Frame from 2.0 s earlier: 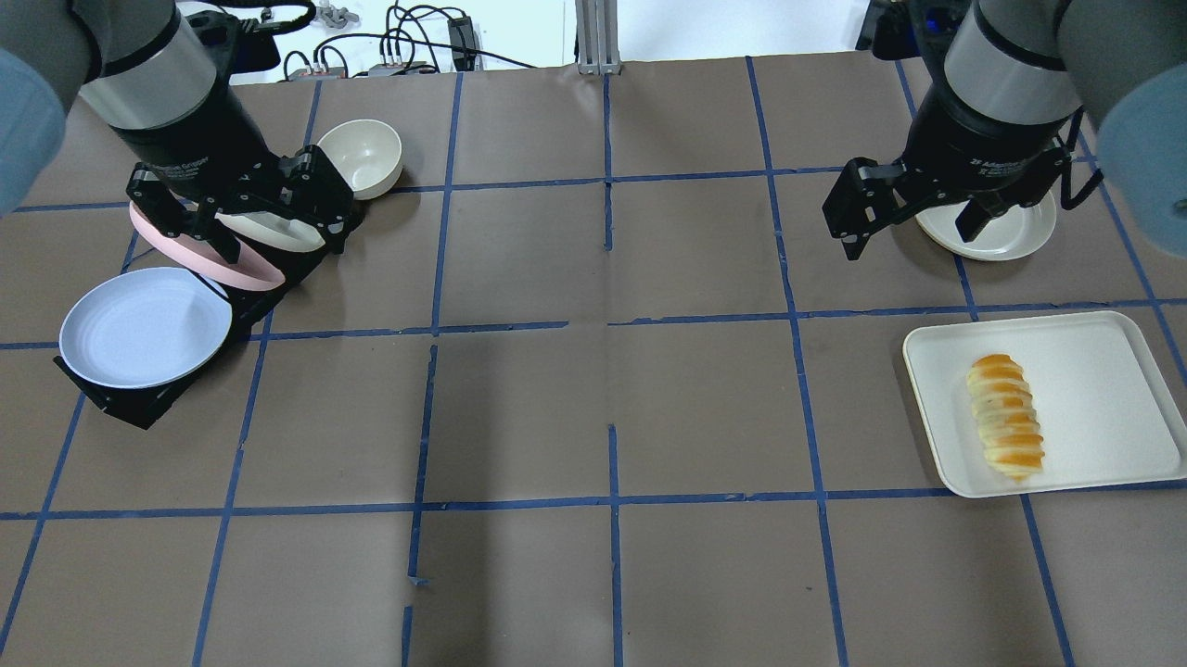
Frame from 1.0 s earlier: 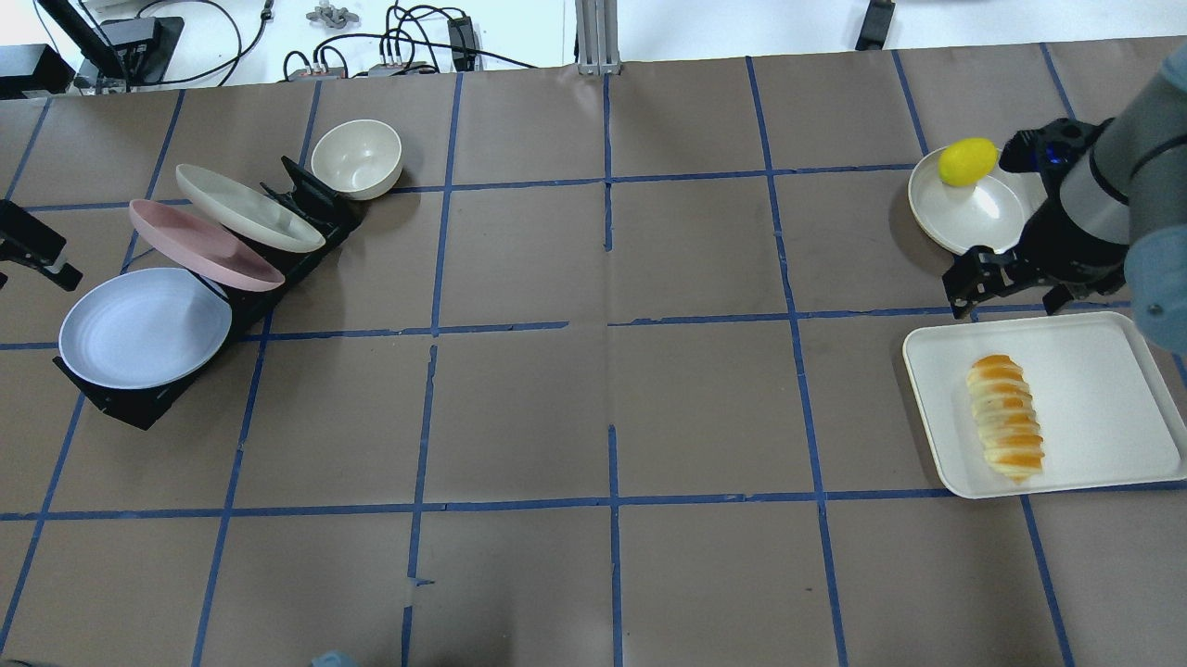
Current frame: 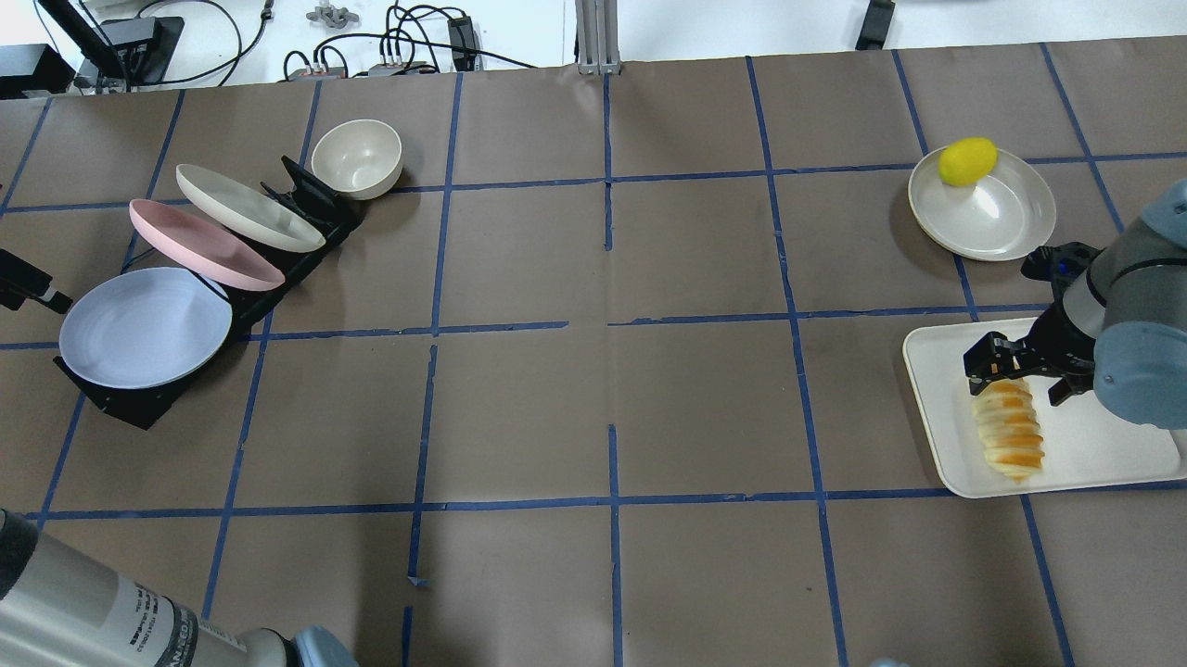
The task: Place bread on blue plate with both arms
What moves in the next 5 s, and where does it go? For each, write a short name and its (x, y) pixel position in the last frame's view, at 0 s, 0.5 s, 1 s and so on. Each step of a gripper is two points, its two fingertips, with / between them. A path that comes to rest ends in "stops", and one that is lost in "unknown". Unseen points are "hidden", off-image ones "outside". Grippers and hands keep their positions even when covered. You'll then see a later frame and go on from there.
blue plate: (145, 326) (145, 326) (143, 326) (137, 329) (113, 326) (115, 319) (213, 308) (387, 291) (535, 287) (574, 292) (604, 298)
striped bread roll: (1005, 417) (1005, 417) (1007, 417) (1006, 412) (1067, 377) (1087, 313) (979, 242) (865, 254) (835, 258) (783, 257) (727, 256)
robot's left gripper: (23, 305)/(66, 307) (64, 318)/(101, 319) (85, 322)/(101, 323) (84, 316)/(88, 316) (56, 304)/(59, 304) (41, 297)/(45, 297) (139, 288)/(144, 288) (314, 274)/(318, 273) (467, 270)/(472, 269) (533, 278)/(537, 277) (552, 279)/(557, 279)
robot's right gripper: (974, 387)/(1048, 397) (976, 404)/(1045, 416) (974, 409)/(1033, 417) (993, 411)/(1007, 413) (1041, 377)/(1053, 378) (1084, 316)/(1098, 316) (966, 237)/(979, 235) (834, 256)/(846, 253) (818, 259)/(830, 256) (801, 270)/(812, 267) (717, 266)/(726, 263)

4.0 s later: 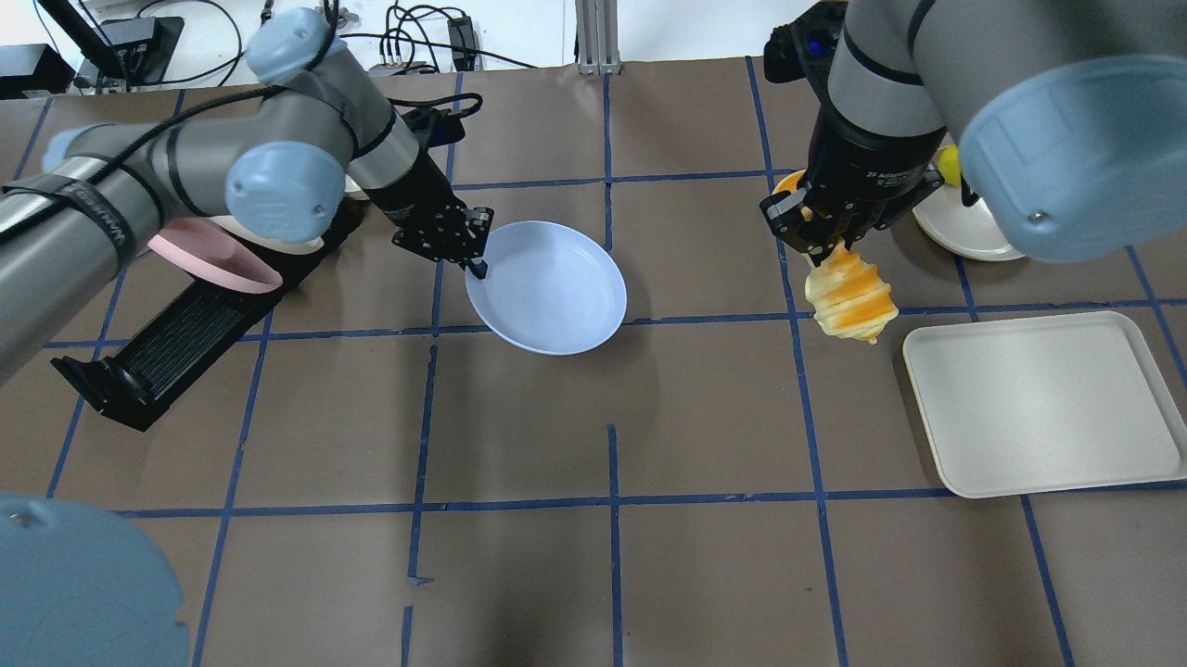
blue plate: (547, 287) (577, 293) (607, 299) (625, 302) stops
striped bread roll: (835, 258) (778, 257) (722, 256) (681, 260) (662, 272) (643, 283) stops
robot's left gripper: (476, 271)/(480, 271) (536, 278)/(539, 277) (551, 277)/(558, 277) (455, 246)/(505, 242) (305, 231)/(388, 229) (280, 235)/(371, 233) stops
robot's right gripper: (818, 260)/(830, 257) (795, 272)/(806, 269) (712, 265)/(720, 262) (666, 254)/(674, 251) (633, 271)/(640, 268) (626, 286)/(633, 283) (614, 291)/(645, 277) (601, 288)/(660, 261) (645, 186)/(716, 157) (754, 73)/(841, 40) (877, 102)/(982, 87)

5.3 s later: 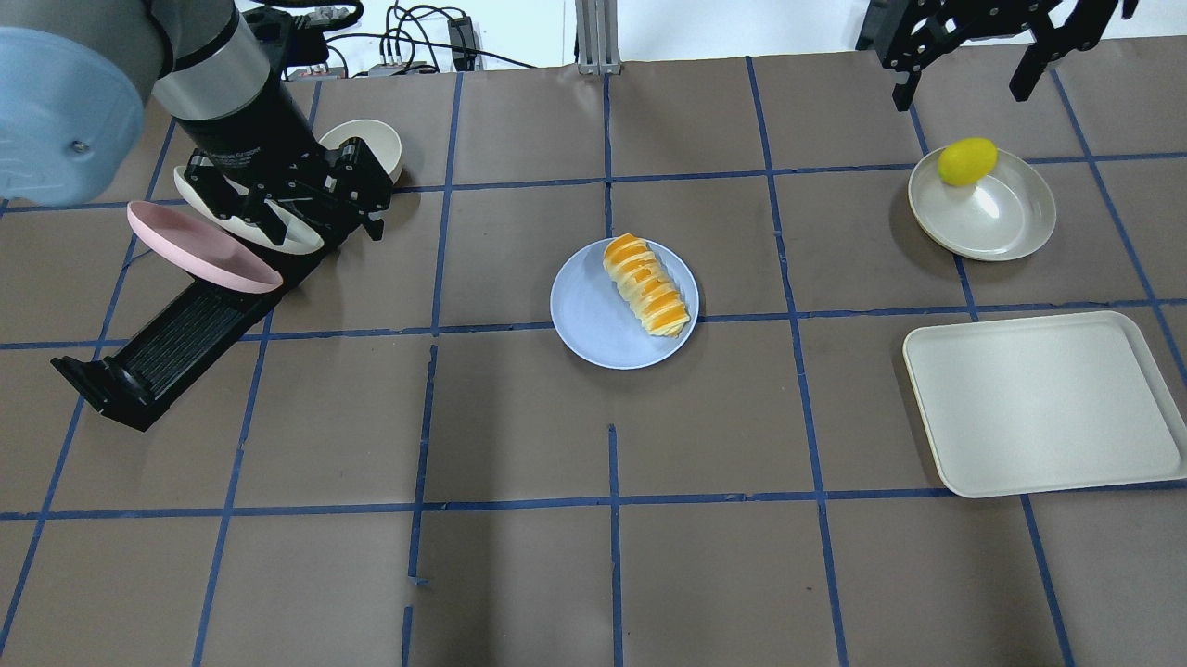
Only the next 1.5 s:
robot's left gripper: (288, 237)/(377, 231) (308, 233)/(394, 226) (384, 232)/(457, 218) (315, 221)/(400, 217)
robot's right gripper: (902, 106)/(1012, 97) (883, 134)/(991, 129) (885, 173)/(992, 165) (885, 217)/(992, 210)

